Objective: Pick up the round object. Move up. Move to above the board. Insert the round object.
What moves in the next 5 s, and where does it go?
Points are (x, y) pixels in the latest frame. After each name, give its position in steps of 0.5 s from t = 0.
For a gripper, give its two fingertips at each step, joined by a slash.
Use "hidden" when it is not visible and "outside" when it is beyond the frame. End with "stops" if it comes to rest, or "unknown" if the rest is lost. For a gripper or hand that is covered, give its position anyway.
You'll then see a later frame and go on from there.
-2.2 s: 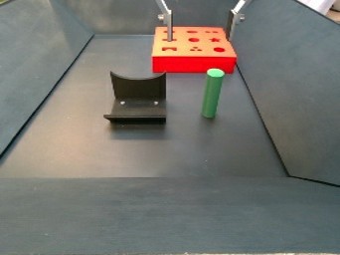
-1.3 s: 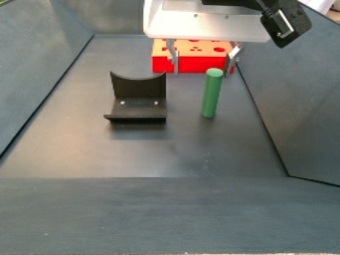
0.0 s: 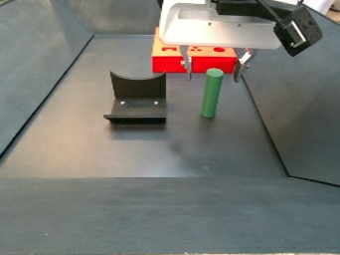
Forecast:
green cylinder: (212, 93) (212, 92) (213, 91) (214, 90) (214, 76) (215, 61) (215, 50) hidden hidden hidden hidden
gripper: (191, 79)/(232, 80) (193, 79)/(234, 80) (205, 79)/(223, 79) (205, 77)/(223, 78) (203, 78)/(222, 79) (206, 54)/(226, 55) (206, 24)/(227, 24) outside outside outside outside

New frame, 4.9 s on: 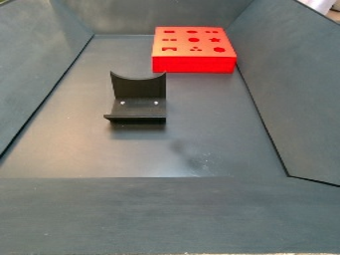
green cylinder: hidden hidden hidden hidden (190, 6) (190, 12) (191, 17) (193, 19) (195, 21) (196, 22) (198, 29)
gripper: outside outside outside outside outside outside/(198, 1) (186, 4)/(198, 5) (187, 6)/(199, 8) (190, 8)/(202, 9) (192, 9)/(204, 10) (192, 17)/(204, 18)

